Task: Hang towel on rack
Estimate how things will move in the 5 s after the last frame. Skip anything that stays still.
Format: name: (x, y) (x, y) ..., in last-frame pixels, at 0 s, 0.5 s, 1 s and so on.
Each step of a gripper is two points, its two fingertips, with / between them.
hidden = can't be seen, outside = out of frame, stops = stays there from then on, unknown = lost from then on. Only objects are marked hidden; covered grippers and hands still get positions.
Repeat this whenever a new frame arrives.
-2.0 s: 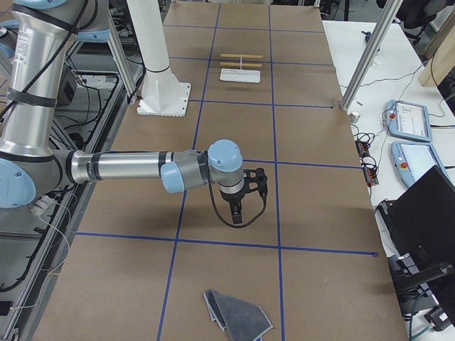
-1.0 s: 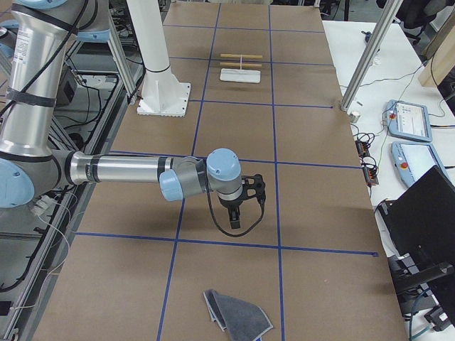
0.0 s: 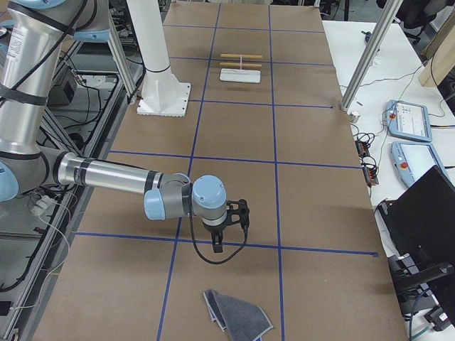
grey towel: (239, 315) (239, 315) (239, 315) (239, 315) (239, 315) (239, 315) (239, 315) (239, 315) (239, 315) (245, 305) (256, 289)
robot's right gripper: (218, 223)/(219, 247) (203, 259)/(209, 285) (205, 279)/(210, 307) (212, 277)/(206, 305) (213, 282)/(205, 307) (216, 286)/(208, 309) (217, 286)/(209, 309) (222, 290)/(214, 312) (219, 294)/(213, 311) (220, 300)/(219, 300) (250, 269)/(250, 270)

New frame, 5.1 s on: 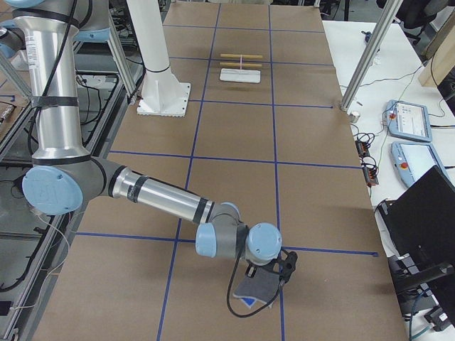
grey towel: (257, 286) (281, 206) (296, 139) (290, 109) (285, 90) (282, 81) (278, 73) (276, 70) (274, 69) stops
robot's left gripper: outside outside (280, 5)/(282, 4) (282, 24)/(284, 22) (273, 38)/(282, 31) (264, 53)/(277, 43) (263, 57)/(277, 46) (267, 54)/(280, 42) (268, 53)/(281, 41) stops
robot's right gripper: (257, 259)/(256, 260) (294, 176)/(293, 177) (298, 117)/(297, 118) (291, 86)/(291, 87) (286, 70)/(285, 71) (283, 61)/(282, 62) (280, 56)/(279, 56) (277, 54)/(276, 54) (277, 52)/(276, 52) (276, 52)/(276, 52) (273, 49)/(272, 50)

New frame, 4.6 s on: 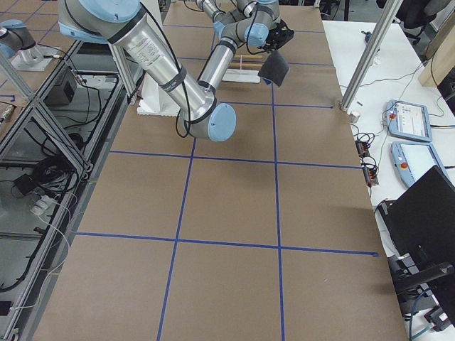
grey towel: (274, 68) (272, 69) (270, 69) (267, 70) (258, 71) (248, 72) (241, 71) (243, 63) stops
robot's left gripper: (269, 53)/(280, 43) (272, 51)/(279, 45) (275, 49)/(276, 48) (275, 50)/(275, 49) (272, 54)/(272, 53) (253, 62)/(253, 62) (245, 52)/(246, 51) (248, 44)/(248, 44) (247, 39)/(247, 38) (246, 40)/(247, 40) (245, 43)/(247, 41)
robot's right gripper: (275, 52)/(275, 52) (272, 49)/(272, 50) (271, 50)/(271, 50) (274, 49)/(268, 54) (274, 53)/(261, 66) (275, 61)/(261, 75) (281, 66)/(268, 81) (286, 80)/(273, 95) (289, 89)/(277, 105) (289, 98)/(276, 113) (288, 103)/(276, 119)

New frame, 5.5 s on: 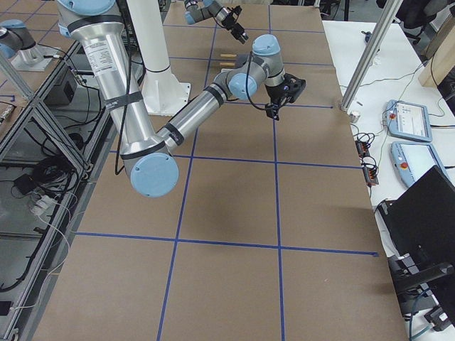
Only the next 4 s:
robot's left gripper: (244, 44)/(246, 40) (255, 32)/(256, 32) (269, 8)/(269, 15) outside/(261, 4) outside outside outside/(256, 1) outside/(258, 5) outside/(262, 5)
robot's right gripper: (289, 104)/(277, 120) (287, 120)/(279, 137) (283, 145)/(280, 164) (273, 167)/(273, 188) (258, 183)/(261, 204) (246, 194)/(247, 216) (245, 194)/(246, 217) (246, 193)/(247, 215) (248, 192)/(250, 215)

